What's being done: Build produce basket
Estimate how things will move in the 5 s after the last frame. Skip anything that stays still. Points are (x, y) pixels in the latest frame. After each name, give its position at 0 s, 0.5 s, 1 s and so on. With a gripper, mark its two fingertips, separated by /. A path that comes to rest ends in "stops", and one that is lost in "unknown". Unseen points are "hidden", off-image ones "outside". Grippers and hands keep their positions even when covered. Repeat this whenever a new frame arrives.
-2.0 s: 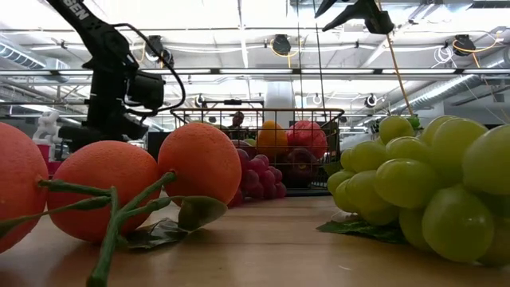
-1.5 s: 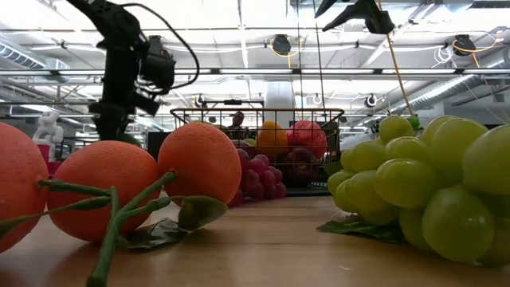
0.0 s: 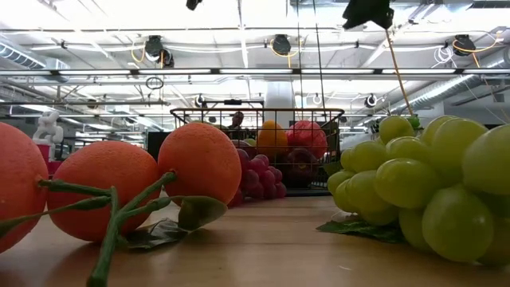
robot's left gripper: outside (229, 36)/(228, 28) (223, 106)/(233, 98) (214, 118)/(232, 113) (163, 53)/(174, 32) (6, 45)/(24, 35) outside outside outside outside outside
robot's right gripper: (344, 18)/(346, 26) outside/(376, 10) outside/(394, 4) (394, 0)/(395, 10) (378, 17)/(384, 25) (315, 4)/(322, 16) outside (299, 3)/(307, 16) (321, 20)/(327, 32) (355, 23)/(359, 34) (363, 9)/(365, 20)

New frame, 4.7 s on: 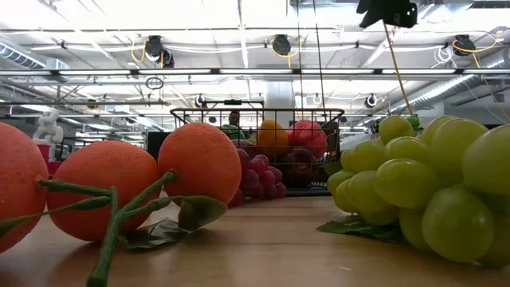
large green lime: hidden hidden hidden hidden hidden (210, 4) (213, 11) (220, 33) (228, 77) (239, 113) (245, 122)
robot's left gripper: outside outside (83, 25)/outside outside outside outside (217, 15)/outside (220, 35)/(229, 1) (230, 92)/(241, 75) (228, 108)/(243, 92) (227, 87)/(245, 67)
robot's right gripper: (359, 15)/(363, 26) (368, 5)/(369, 18) (368, 5)/(368, 18) (345, 3)/(349, 14) outside outside outside outside outside (354, 17)/(361, 27) (387, 51)/(389, 57)

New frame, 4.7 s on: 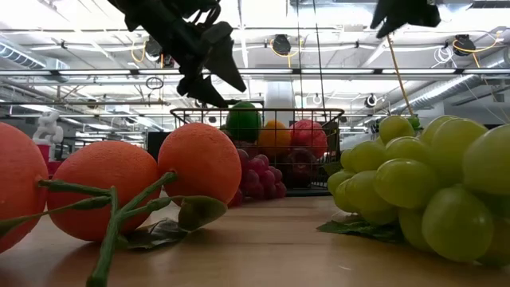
small green lime: hidden hidden hidden hidden hidden hidden hidden (378, 114) (358, 68) (333, 24) (312, 4)
robot's left gripper: (228, 108)/(245, 90) (232, 65)/(250, 43) (238, 32)/(248, 16) (225, 25)/(233, 13) (220, 29)/(228, 17) (220, 27)/(228, 15) (220, 27)/(228, 15) (220, 27)/(228, 15) (215, 21)/(221, 10) (197, 11)/(200, 1) outside
robot's right gripper: (373, 29)/(379, 37) (404, 77)/(404, 83) (419, 131)/(409, 137) (403, 137)/(379, 134) (429, 160)/(393, 156) (433, 184)/(396, 173) (423, 182)/(397, 174) (380, 134)/(367, 132) (361, 66)/(359, 81) outside/(317, 21) outside/(305, 9)

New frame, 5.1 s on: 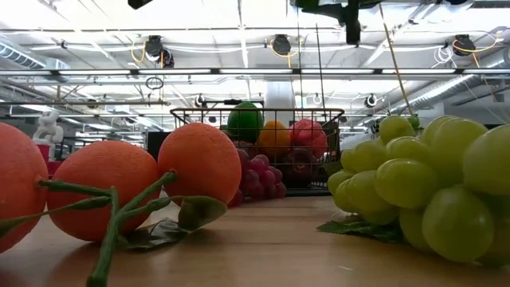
small green lime: (308, 0) hidden hidden (310, 0) (310, 1) (305, 30) (300, 81) hidden hidden hidden hidden
robot's left gripper: outside outside outside outside (182, 1)/outside (174, 3)/outside outside outside (118, 4)/outside (122, 15)/outside (133, 76)/(94, 62)
robot's right gripper: outside/(304, 8) outside/(303, 6) outside outside outside (299, 1)/(303, 23) (289, 83)/(300, 97) (297, 112)/(313, 124) (294, 47)/(308, 74) outside/(319, 34) outside/(327, 22)

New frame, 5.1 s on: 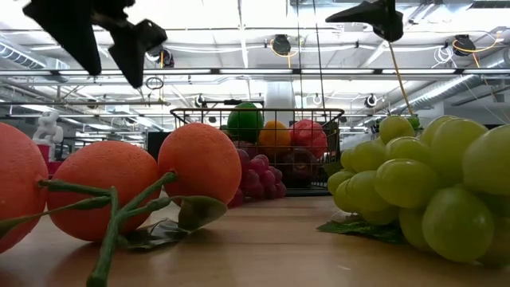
yellow banana: hidden hidden hidden (124, 135) (171, 3) hidden hidden hidden hidden hidden (250, 15)
robot's left gripper: (137, 88)/(97, 75) (144, 153)/(96, 156) (145, 196)/(106, 208) (142, 155)/(125, 154) (204, 19)/(205, 2) outside outside outside outside outside (261, 23)/(264, 19)
robot's right gripper: outside/(327, 20) outside/(358, 23) outside/(375, 14) outside/(377, 11) outside/(380, 18) outside/(380, 19) outside/(375, 22) outside/(376, 26) outside/(376, 30) outside/(377, 33) (367, 8)/(379, 47)

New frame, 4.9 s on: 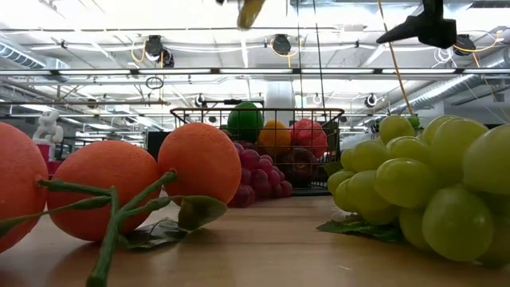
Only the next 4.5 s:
yellow banana: (252, 6) (243, 50) (233, 95) (228, 123) stops
robot's left gripper: outside (252, 93)/(255, 93) (243, 111)/(243, 112) (224, 70)/(230, 64) (178, 0)/outside outside outside outside outside outside
robot's right gripper: outside/(378, 41) (367, 36)/(376, 62) (367, 28)/(376, 59) outside/(379, 16) outside outside outside outside outside outside

